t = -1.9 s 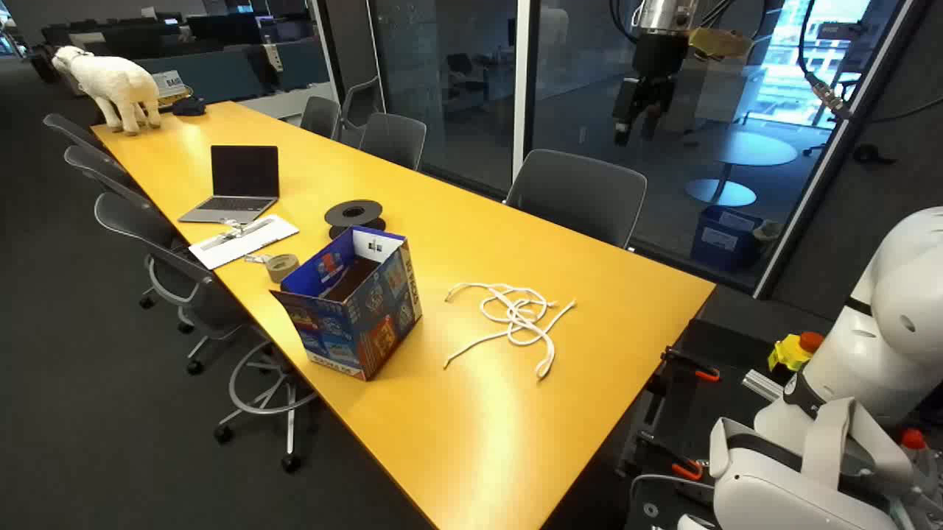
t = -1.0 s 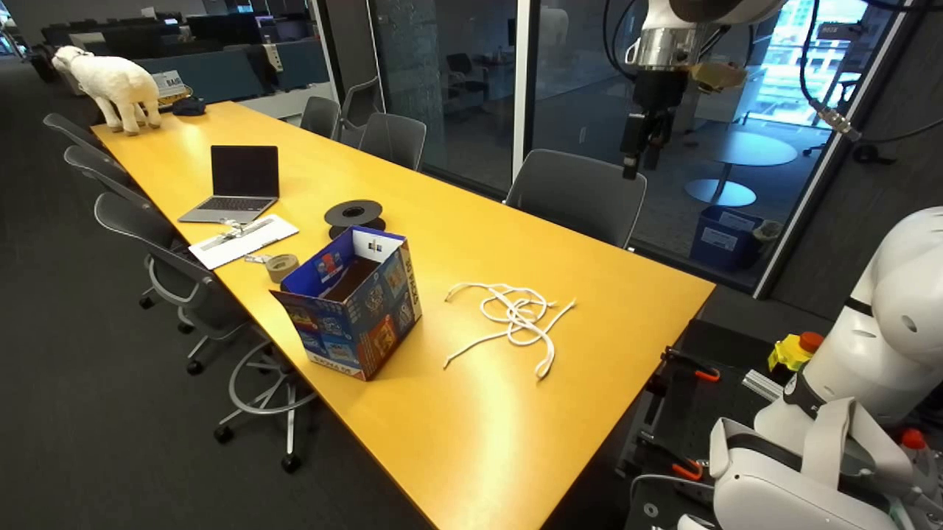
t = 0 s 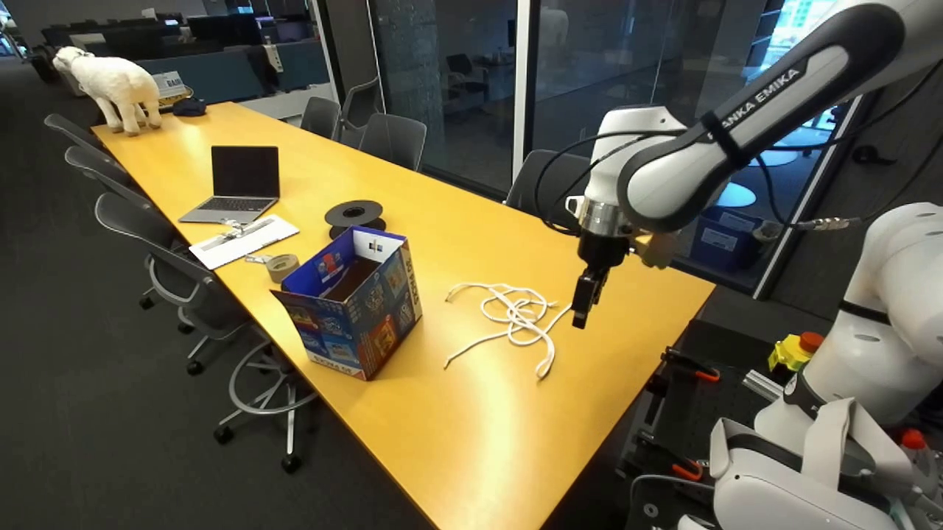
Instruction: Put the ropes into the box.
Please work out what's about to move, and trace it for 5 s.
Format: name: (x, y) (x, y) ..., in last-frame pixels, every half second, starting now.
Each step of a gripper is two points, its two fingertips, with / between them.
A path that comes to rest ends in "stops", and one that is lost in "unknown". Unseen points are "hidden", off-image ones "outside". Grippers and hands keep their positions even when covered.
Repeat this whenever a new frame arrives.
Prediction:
gripper: (592, 301)/(580, 324) (555, 340)/(539, 368) (533, 336)/(516, 363) (516, 328)/(499, 355) (518, 306)/(503, 334) (537, 305)/(522, 331) (540, 311)/(523, 333) (537, 315)/(520, 336) (536, 316)/(519, 337) (534, 320)/(521, 336) (526, 326)/(524, 330)

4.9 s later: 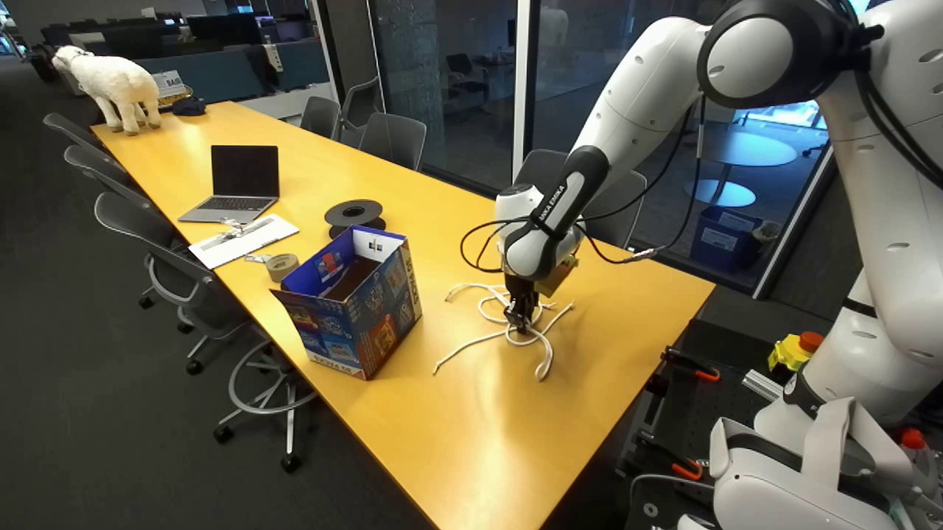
white ropes: (510, 321) (505, 324) (486, 324) (433, 312) (397, 295) (362, 279) (350, 285) (360, 310) (368, 326) (368, 323) (368, 317)
gripper: (528, 325)/(523, 332) (526, 327)/(524, 330) (495, 320)/(493, 322) (429, 280)/(426, 281) (361, 241)/(356, 241) (323, 204)/(317, 203) (329, 209)/(324, 208) (347, 262)/(343, 262) (364, 282)/(360, 282) (369, 278)/(348, 282) (367, 244)/(323, 250)

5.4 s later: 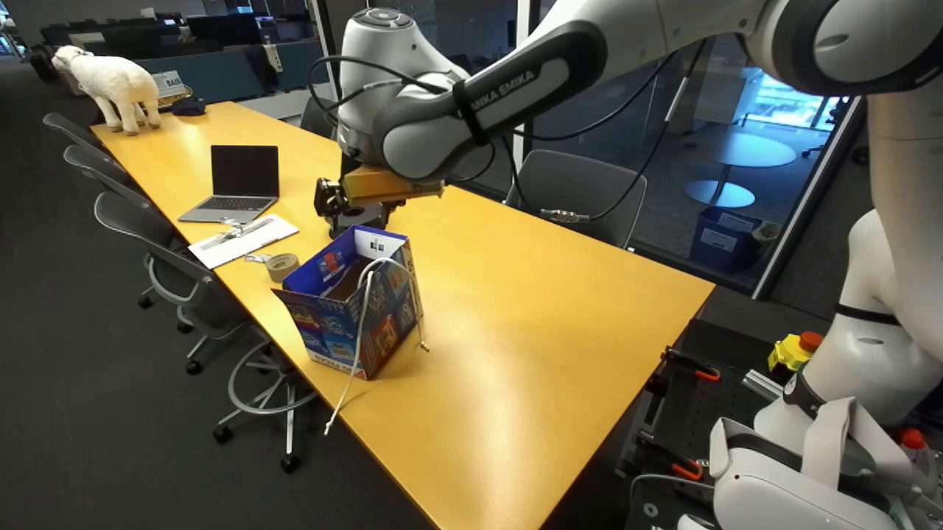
gripper: (382, 220)/(336, 227) (438, 268)/(390, 279) (486, 365)/(436, 382) (470, 437)/(413, 452) (439, 458)/(383, 474) (388, 439)/(333, 454) (384, 450)/(331, 467) (383, 422)/(337, 436) (367, 376)/(322, 385) (372, 364)/(330, 375) (365, 361)/(326, 373)

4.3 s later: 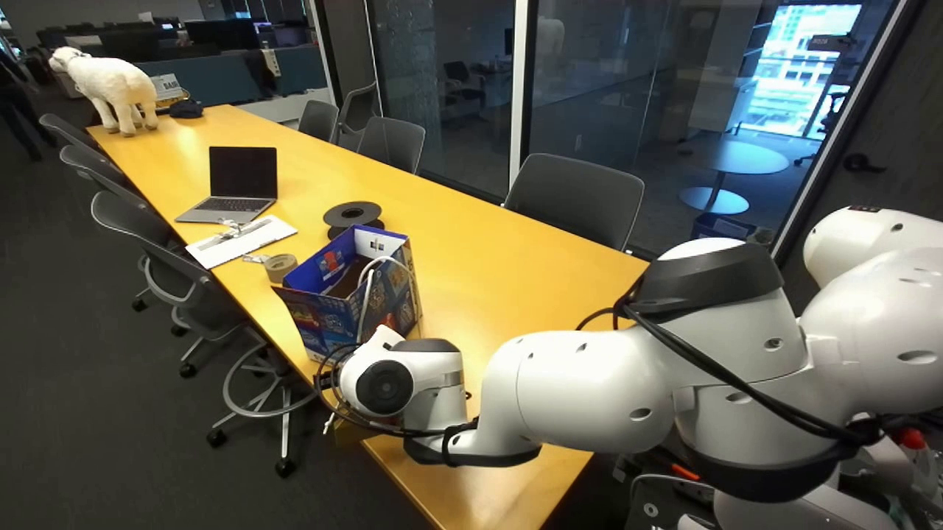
white ropes: (368, 312) (364, 311) (359, 311) (363, 310) (364, 317) (365, 308) (361, 289) (358, 275) stops
blue cardboard snack box: (351, 302) (348, 298) (346, 294) (345, 294) (345, 294) (342, 294) (335, 286) stops
gripper: (372, 366)/(330, 376) (368, 362)/(326, 374) (359, 362)/(337, 371) (349, 369)/(344, 372) (360, 344)/(355, 347) (364, 308)/(360, 309) (344, 258)/(340, 258) (331, 211)/(327, 211) (343, 189)/(340, 188) (347, 182)/(344, 181) (339, 170)/(337, 169)

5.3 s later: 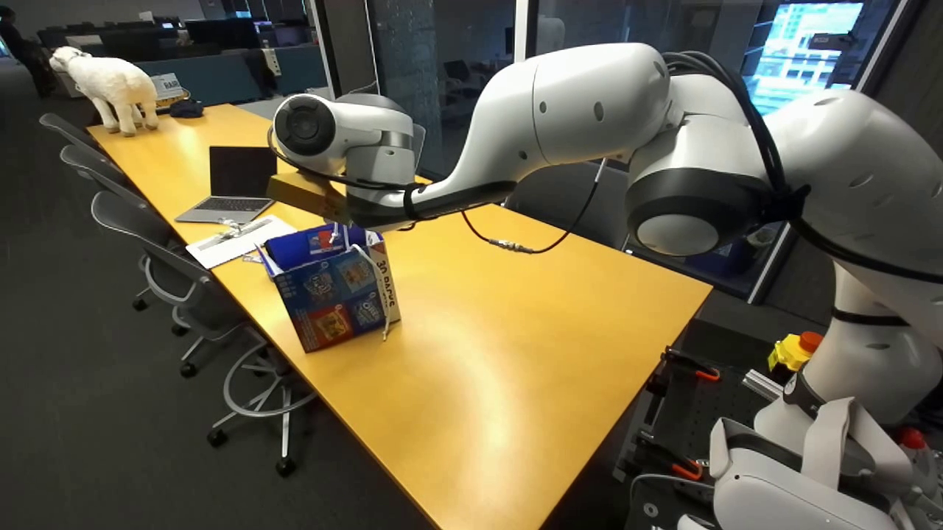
white ropes: (361, 269) (368, 287) (370, 296) (370, 293) stops
gripper: (333, 166)/(331, 165) (332, 195)/(329, 194) (341, 244)/(318, 243) (340, 215)/(294, 218) (349, 217)/(303, 228) (404, 266)/(369, 285) (436, 303)/(404, 322) (426, 307)/(390, 320) (412, 311)/(375, 321) (405, 306)/(369, 316) (404, 299)/(370, 310)

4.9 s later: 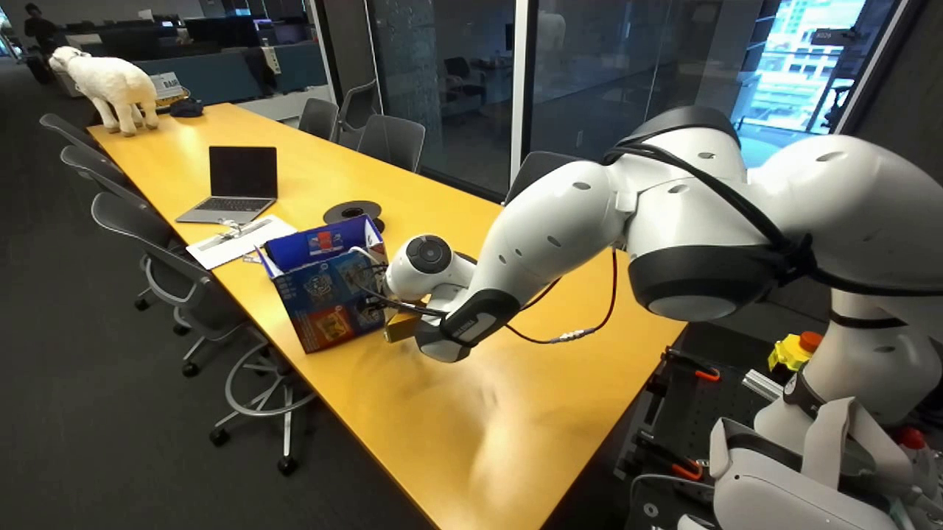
white ropes: (370, 287) (370, 284) (368, 276) (366, 268) (357, 260) (340, 253) (324, 246) (314, 248) (306, 253) (298, 259) (293, 261)
blue cardboard snack box: (332, 283) (332, 283) (330, 282) (328, 280) (325, 279) (322, 279) (319, 278) (316, 278) stops
gripper: (405, 301)/(370, 311) (405, 298)/(372, 308) (396, 300)/(383, 304) (392, 298)/(389, 298) (380, 253)/(376, 254) (359, 190)/(355, 190) (336, 200)/(332, 200) (334, 252)/(331, 252) (328, 250)/(326, 250) (317, 243)/(314, 243) (309, 250)/(306, 250)

